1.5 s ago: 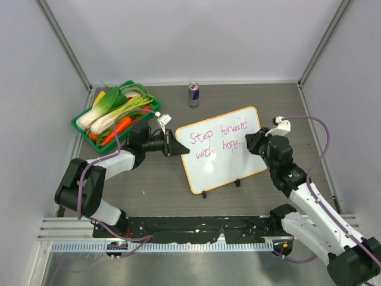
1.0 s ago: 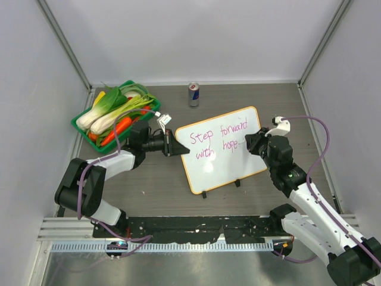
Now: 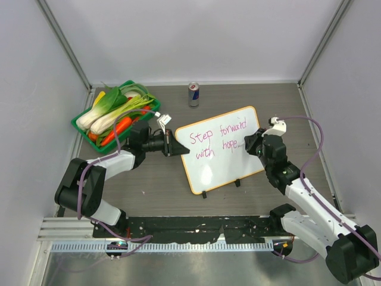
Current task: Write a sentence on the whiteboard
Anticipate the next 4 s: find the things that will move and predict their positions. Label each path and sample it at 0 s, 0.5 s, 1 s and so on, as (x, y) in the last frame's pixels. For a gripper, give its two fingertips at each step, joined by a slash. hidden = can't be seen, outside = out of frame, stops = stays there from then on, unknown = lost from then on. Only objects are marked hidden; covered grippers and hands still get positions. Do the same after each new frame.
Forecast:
white marker with pink cap: (252, 142) (253, 143) hidden hidden hidden (244, 176) (245, 186) (252, 197) (254, 200)
robot's left gripper: (188, 152)/(189, 152) (188, 152)/(189, 152) (188, 151)/(189, 152) (188, 152)/(189, 152) (175, 157)/(183, 160) (164, 151)/(179, 155) (157, 141)/(173, 144) (158, 141)/(174, 144) (152, 140)/(170, 141)
robot's right gripper: (247, 138)/(249, 138) (247, 138)/(249, 139) (244, 141)/(246, 141) (237, 148)/(239, 149) (238, 160)/(240, 161) (239, 172)/(241, 172) (236, 185)/(242, 188) (233, 175)/(245, 183) (233, 150)/(247, 156)

